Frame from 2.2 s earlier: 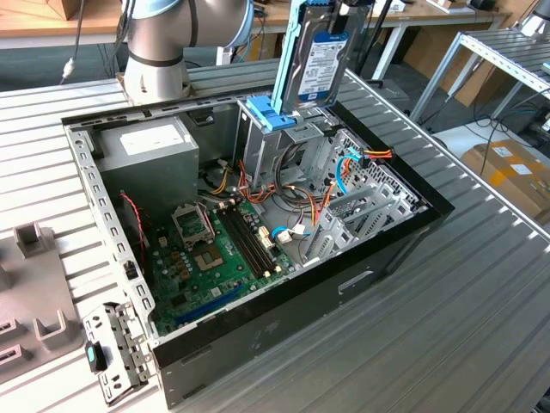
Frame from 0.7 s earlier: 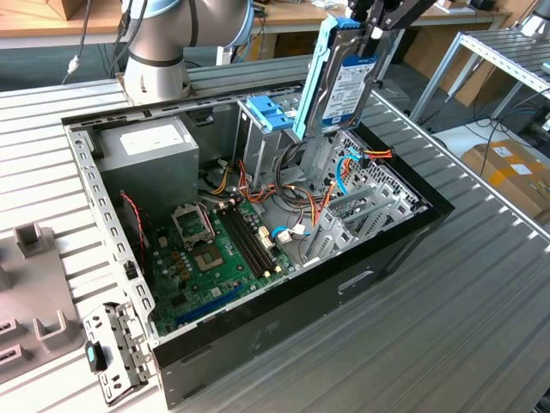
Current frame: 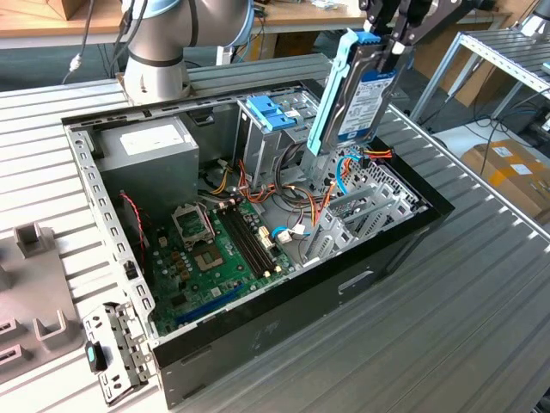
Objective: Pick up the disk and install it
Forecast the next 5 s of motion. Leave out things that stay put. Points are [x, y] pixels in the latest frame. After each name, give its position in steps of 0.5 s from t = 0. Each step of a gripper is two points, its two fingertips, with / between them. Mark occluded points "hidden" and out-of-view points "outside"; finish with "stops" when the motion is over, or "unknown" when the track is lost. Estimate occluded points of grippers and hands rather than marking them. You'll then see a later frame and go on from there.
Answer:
hard disk in blue caddy: [358, 90] [367, 98] [376, 108] [383, 116] [388, 121] [392, 126] [393, 132] [391, 137] [389, 140] [388, 143] [387, 146]
gripper: [369, 57]/[383, 68] [380, 65]/[395, 77] [391, 74]/[407, 86] [399, 80]/[415, 93] [406, 85]/[423, 98] [412, 90]/[429, 104] [409, 98]/[426, 111] [408, 101]/[425, 114] [406, 104]/[423, 117] [404, 109]/[420, 123] [404, 112]/[419, 126]

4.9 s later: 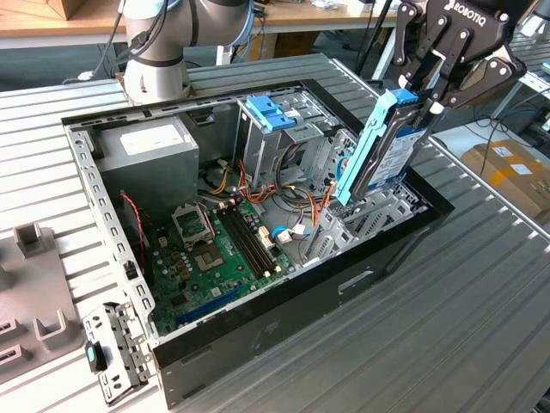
hard disk in blue caddy: [388, 145] [384, 151] [383, 153] [383, 155] [382, 156] [381, 158] [379, 163] [376, 167] [374, 172] [371, 177] [368, 183]
gripper: [405, 111]/[420, 124] [401, 117]/[417, 130] [400, 119]/[415, 132] [399, 121]/[414, 135] [398, 124]/[413, 137] [398, 124]/[413, 137] [397, 125]/[412, 139] [394, 131]/[409, 144] [389, 140]/[403, 154] [385, 147]/[399, 160] [382, 153]/[396, 166]

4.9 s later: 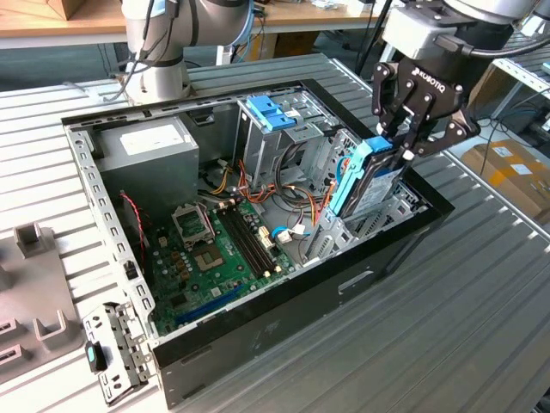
hard disk in blue caddy: [369, 182] [365, 187] [363, 193] [361, 197] [359, 201] [357, 206] [354, 210] [352, 213] [350, 217] [348, 221] [347, 223]
gripper: [383, 152]/[396, 165] [380, 159]/[393, 172] [376, 167]/[389, 180] [373, 174]/[386, 186] [370, 180]/[382, 193] [369, 183]/[381, 196] [369, 183]/[381, 196] [367, 181]/[383, 197] stops

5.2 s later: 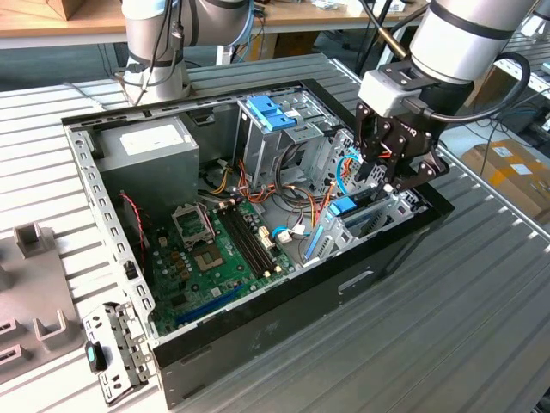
gripper: [365, 180]/[381, 196] [365, 180]/[381, 196] [366, 178]/[381, 194] [369, 171]/[385, 187] [369, 170]/[385, 187] [367, 168]/[382, 184] [367, 163]/[382, 179] [367, 160]/[383, 176] [369, 158]/[384, 174] [370, 155]/[386, 170] [368, 152]/[384, 167]

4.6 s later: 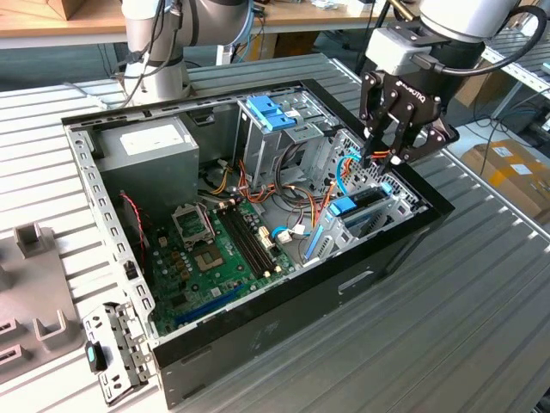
gripper: [370, 154]/[386, 170] [367, 151]/[383, 166] [365, 152]/[380, 167] [365, 156]/[380, 171] [365, 156]/[380, 171] [365, 156]/[380, 171] [368, 160]/[376, 168] stops

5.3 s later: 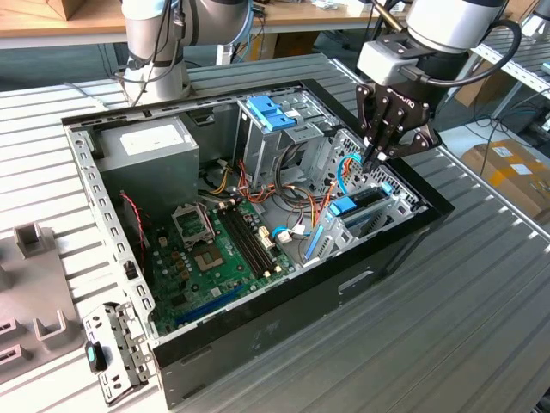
gripper: [371, 162]/[374, 165] [371, 163]/[374, 166] [371, 162]/[374, 166] [371, 162]/[374, 166] [371, 162]/[374, 165] [372, 161]/[375, 164] [373, 161]/[376, 164] [373, 166]/[377, 169] [373, 171]/[377, 174] [375, 176]/[378, 180] [375, 177]/[379, 180]

